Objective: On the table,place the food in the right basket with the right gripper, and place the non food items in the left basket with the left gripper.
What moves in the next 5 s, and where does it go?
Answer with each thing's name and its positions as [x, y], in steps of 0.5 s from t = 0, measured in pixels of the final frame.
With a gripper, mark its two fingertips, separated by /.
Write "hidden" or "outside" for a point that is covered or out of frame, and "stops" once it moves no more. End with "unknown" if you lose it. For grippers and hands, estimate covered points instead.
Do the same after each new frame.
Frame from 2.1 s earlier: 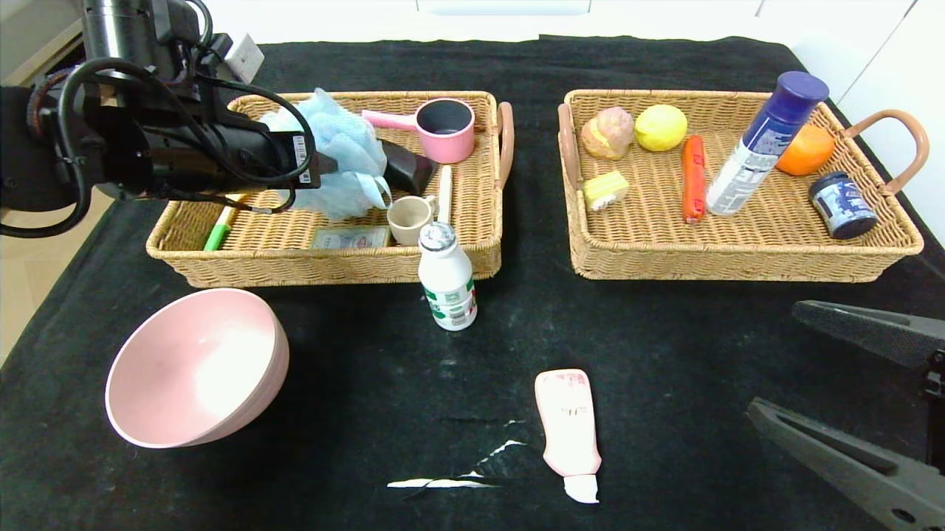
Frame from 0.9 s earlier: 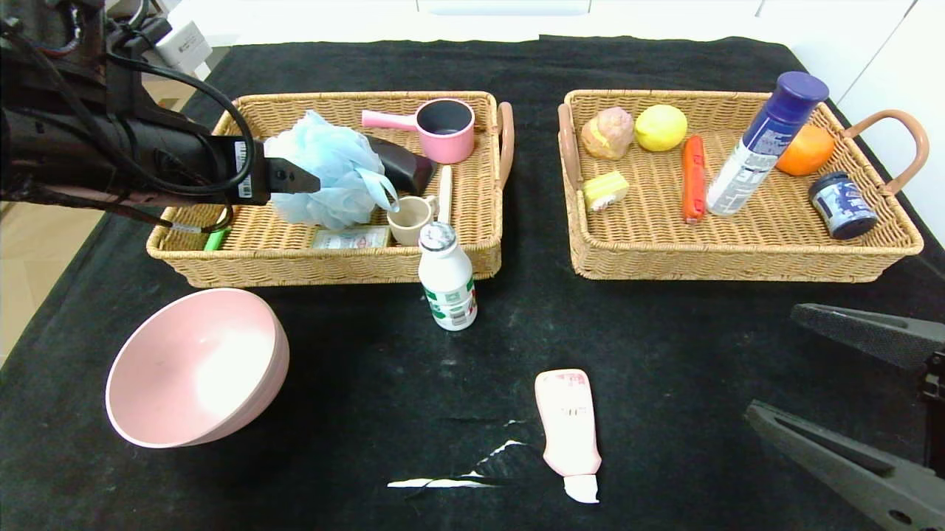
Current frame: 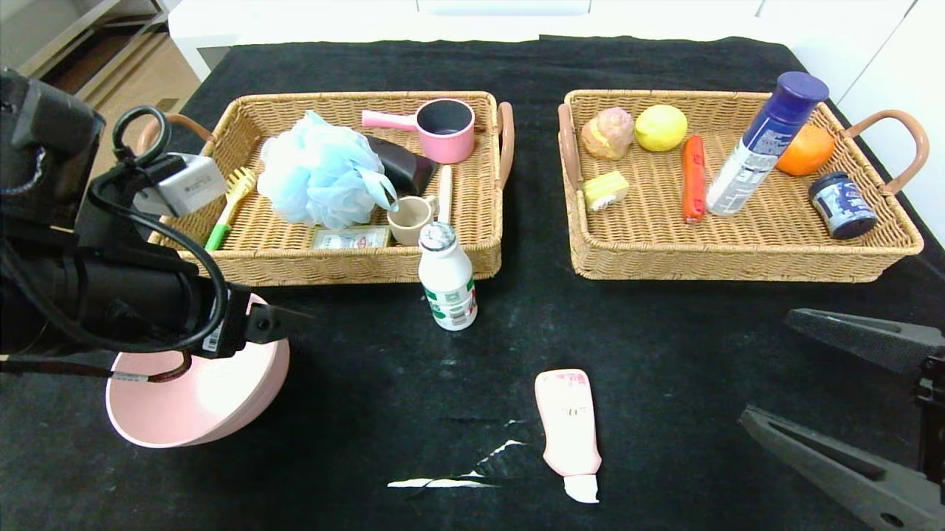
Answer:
pink bowl: [196, 367] [196, 367] [196, 367] [196, 366] [196, 364] [196, 363] [188, 351] [157, 299] [127, 246] [160, 217] [193, 188]
left gripper: [322, 320]/[236, 279] [329, 375]/[244, 322] [323, 385]/[244, 333] [303, 381]/[261, 352] [288, 375]/[270, 364] [287, 374]/[269, 363] [280, 363]/[262, 352] [252, 311]/[235, 301] [224, 260]/[208, 251] [249, 231]/[234, 222] [273, 202]/[259, 193]

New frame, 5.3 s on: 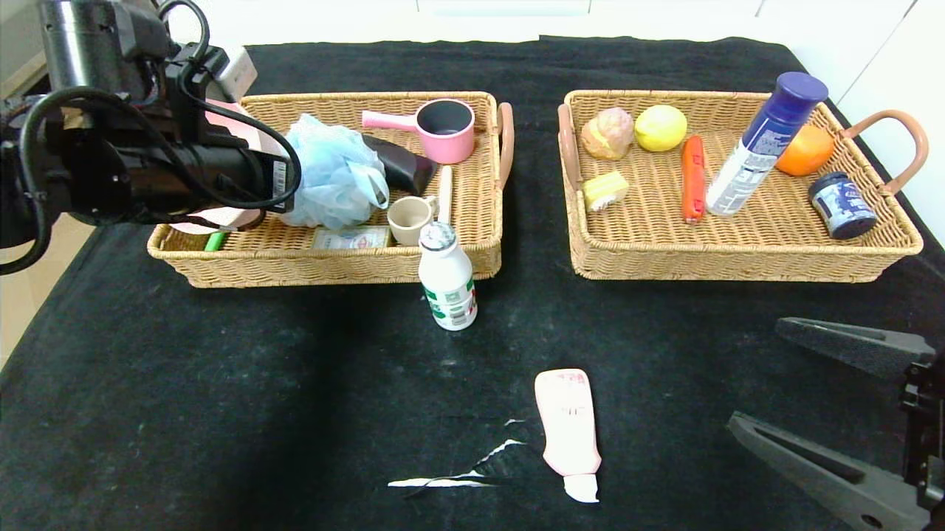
pink bowl: [216, 168] [231, 179] [239, 188] stops
left gripper: [289, 183]/[276, 174] [302, 193]/[289, 184] [322, 193]/[281, 172] [335, 196]/[277, 161] [327, 206]/[263, 167] [342, 242]/[267, 205] [368, 287]/[279, 252] [414, 305]/[321, 273] [474, 305]/[382, 274] [484, 297]/[395, 267] [494, 288]/[407, 260]

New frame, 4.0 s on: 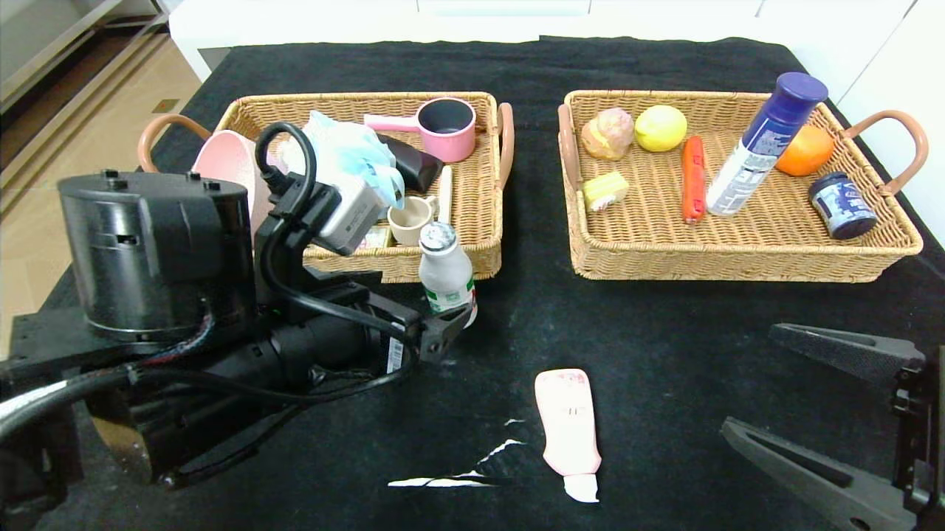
white drink bottle with green label: [447, 279] [447, 279] [447, 279] [447, 279] [444, 276] [444, 276] [451, 276] [497, 276] [543, 277] [604, 275] [684, 271]
left gripper: [474, 305]/[382, 274] [484, 297]/[395, 267] [494, 288]/[407, 260] [502, 280]/[418, 254] [484, 276]/[425, 260] [484, 276]/[425, 260] [491, 276]/[431, 260] [540, 280]/[475, 264] [590, 284]/[519, 268] [652, 284]/[578, 267] [728, 281]/[654, 260]
right gripper: [721, 426]/[769, 330] [721, 426]/[770, 330] [722, 426]/[770, 330] [722, 426]/[771, 330] [720, 428]/[769, 332] [720, 429]/[769, 333] [731, 425]/[779, 328] [784, 401]/[828, 303] [838, 377]/[876, 278] [867, 364]/[902, 264] outside

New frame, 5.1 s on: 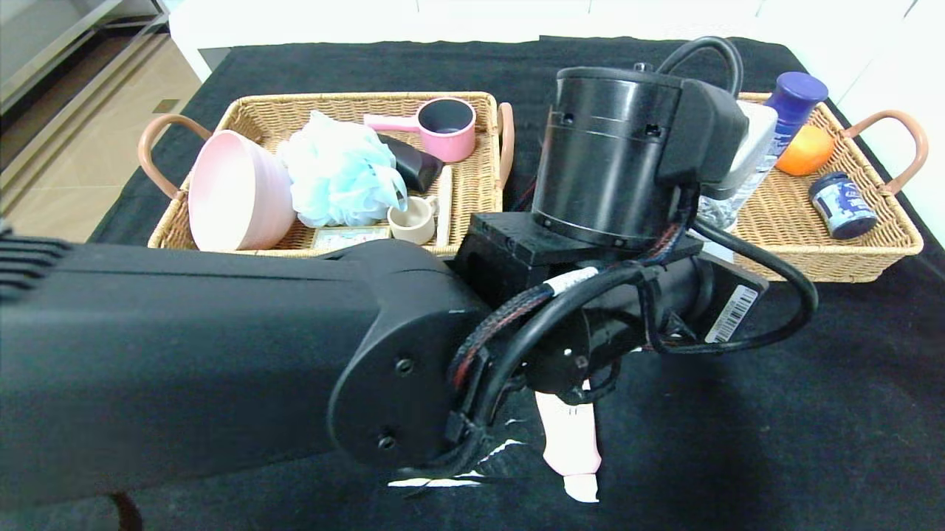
white drink bottle with green label: [694, 270] [696, 291] [697, 310] stops
left gripper: [738, 280]/[664, 260] [732, 303]/[665, 282] [727, 324]/[665, 300] [734, 328]/[656, 297] [741, 332]/[648, 293] [727, 346]/[630, 297] [706, 362]/[608, 304] [648, 382]/[538, 336] [624, 398]/[512, 364] [620, 411]/[515, 383] [618, 423]/[518, 398]

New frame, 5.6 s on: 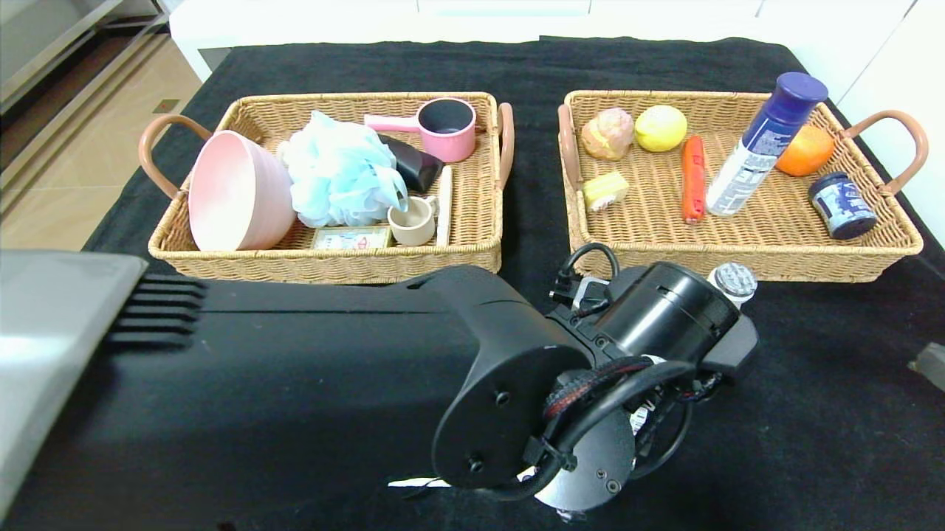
pink tube with white cap: hidden hidden hidden hidden hidden hidden [499, 294] [474, 256] [454, 219] [448, 196] [448, 180]
left gripper: [616, 437]/[521, 417] [603, 434]/[532, 423] [596, 431]/[542, 425] [595, 431]/[543, 425] [599, 424]/[545, 417] [600, 397]/[539, 384] [546, 310]/[485, 300] [504, 247]/[446, 240] [481, 211]/[427, 205] [473, 188]/[423, 184] [472, 174]/[424, 171]
right gripper: [910, 363]/[944, 274] [910, 363]/[944, 274] [911, 363]/[944, 274] [912, 363]/[944, 274] [911, 364]/[944, 276] [907, 370]/[944, 281] [901, 377]/[944, 287] stops

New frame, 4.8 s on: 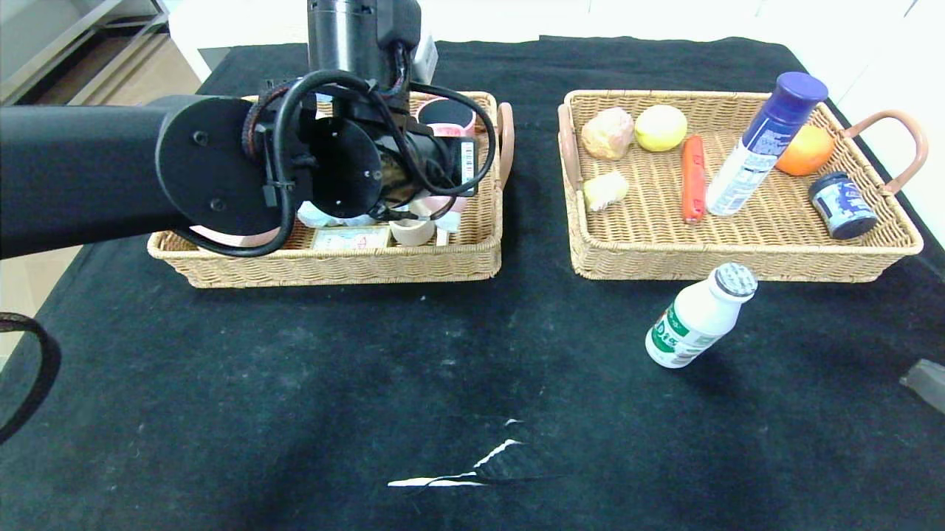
pink tube with white cap: [444, 181] [455, 183] [468, 196] stops
left gripper: [468, 174]/[421, 171] [479, 176]/[424, 173] [489, 183]/[416, 177] [489, 192]/[411, 172] [501, 215]/[420, 180] [503, 258]/[422, 212] [497, 313]/[415, 257] [492, 359]/[412, 296] [496, 372]/[419, 310] [500, 384]/[426, 324] [503, 388]/[428, 328]
right gripper: [901, 379]/[944, 289] [901, 379]/[944, 289] [901, 379]/[944, 289] [901, 379]/[944, 289] [894, 382]/[944, 292] [870, 389]/[924, 299] [835, 398]/[889, 308] [798, 401]/[854, 316] [747, 376]/[822, 316] [696, 351]/[789, 317] [662, 319]/[750, 303]

